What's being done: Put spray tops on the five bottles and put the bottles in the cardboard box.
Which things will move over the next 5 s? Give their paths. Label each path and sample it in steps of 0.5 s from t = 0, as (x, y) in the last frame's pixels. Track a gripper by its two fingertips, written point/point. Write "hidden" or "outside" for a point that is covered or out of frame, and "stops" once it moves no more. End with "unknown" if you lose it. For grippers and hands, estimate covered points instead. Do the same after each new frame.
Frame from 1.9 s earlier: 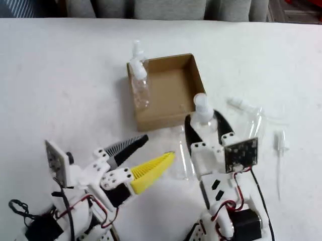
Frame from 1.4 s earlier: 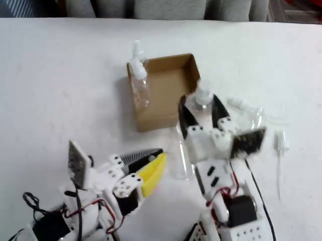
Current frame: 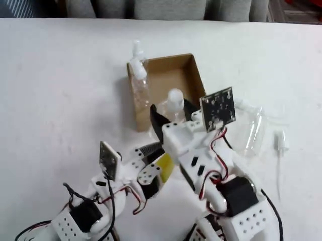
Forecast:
clear bottle with white spray top: (171, 112) (178, 89) (186, 65) (185, 63) stops
left gripper: (168, 143)/(171, 148) (135, 131)/(139, 134) (103, 119)/(106, 120) stops
right gripper: (153, 105)/(182, 99) (164, 79)/(190, 75) (176, 52)/(199, 51) (176, 46)/(198, 46) (177, 49)/(197, 48) (177, 49)/(197, 48) (177, 49)/(197, 49) (174, 50)/(195, 49) stops

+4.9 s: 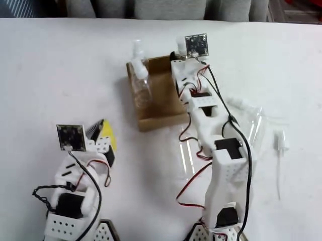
right gripper: (173, 52)/(194, 50) (173, 55)/(197, 52) (173, 58)/(200, 55) (173, 61)/(204, 57) (171, 61)/(207, 58) (173, 58)/(208, 56) (174, 53)/(210, 52) (176, 38)/(216, 38) (187, 41)/(208, 39) (230, 81)/(239, 81) (272, 118)/(281, 121)

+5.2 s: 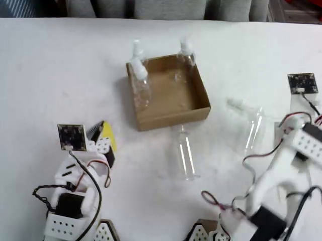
white spray top with tube: (281, 157) hidden hidden hidden hidden hidden (145, 167) stops
left gripper: (103, 121)/(106, 122) (103, 121)/(106, 122) (103, 121)/(106, 122) (94, 122)/(97, 122) (90, 124)/(93, 124) (86, 126)/(89, 127) (85, 130)/(88, 130) (87, 133)/(90, 133) (87, 132)/(90, 132) (87, 129)/(90, 130) (89, 128)/(92, 128)
right gripper: (283, 127)/(294, 130) (276, 138)/(289, 142) (277, 140)/(286, 142) (234, 127)/(243, 127) (207, 130)/(218, 127) (179, 133)/(192, 128) (199, 124)/(214, 121) (251, 109)/(270, 113) (247, 111)/(269, 119) (245, 111)/(267, 122) (243, 112)/(266, 125)

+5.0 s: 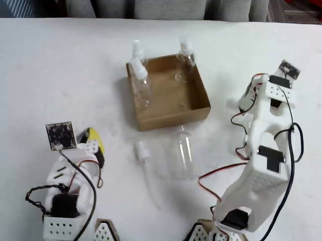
clear plastic bottle: (254, 132) (252, 132) (248, 131) (240, 131) stops
right gripper: (243, 112)/(266, 125) (238, 118)/(264, 130) (234, 120)/(261, 133) (231, 119)/(259, 130) (232, 119)/(259, 130) (230, 123)/(255, 130) (229, 125)/(253, 131) (228, 127)/(253, 133) (230, 126)/(254, 132) (230, 124)/(254, 129) (228, 128)/(253, 133)

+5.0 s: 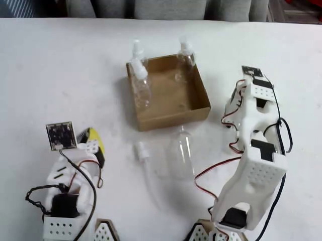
white spray top with tube: (146, 167) (146, 167) (146, 167) (146, 167) (146, 167) (146, 167) (146, 167) (146, 167) (141, 169) (126, 154) (110, 140)
clear plastic bottle: (242, 133) (238, 138) (236, 143) (236, 143) (236, 143) (236, 143) (236, 143) (236, 143) (236, 143) (232, 119) (221, 96)
left gripper: (89, 128)/(92, 129) (90, 125)/(93, 126) (99, 128)/(103, 129) (114, 144)/(125, 143) (125, 154)/(141, 153) (128, 156)/(145, 154) (132, 158)/(149, 156) (135, 159)/(150, 157) (137, 157)/(146, 156) (120, 145)/(131, 144) (103, 132)/(115, 129)
right gripper: (228, 128)/(253, 133) (225, 138)/(249, 141) (223, 144)/(248, 147) (223, 143)/(248, 146) (223, 143)/(248, 146) (223, 143)/(248, 146) (223, 143)/(248, 146) (223, 143)/(248, 146) (223, 143)/(248, 146) (219, 111)/(245, 112) (207, 85)/(233, 84)

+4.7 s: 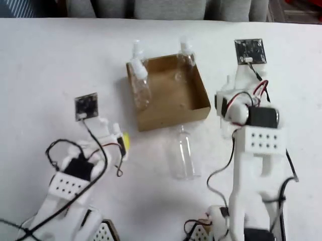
white spray top with tube: (119, 148) (103, 133) (87, 105) (64, 60) (107, 52) (156, 53) (163, 66) (161, 77) (157, 88) (158, 109) (156, 119)
clear plastic bottle: (230, 108) (213, 85) (175, 99) (154, 122) (152, 127) stops
left gripper: (112, 139)/(124, 138) (94, 125)/(108, 121) (76, 93)/(93, 89) (45, 46)/(76, 40) (91, 36)/(122, 35) (147, 33)/(174, 39) (158, 48)/(182, 55) (155, 62)/(177, 69) (150, 76)/(170, 82) (152, 99)/(171, 107) (146, 99)/(175, 114)
right gripper: (217, 96)/(243, 96) (198, 74)/(224, 74) (159, 93)/(185, 87) (137, 118)/(158, 108) (136, 124)/(156, 112) stops

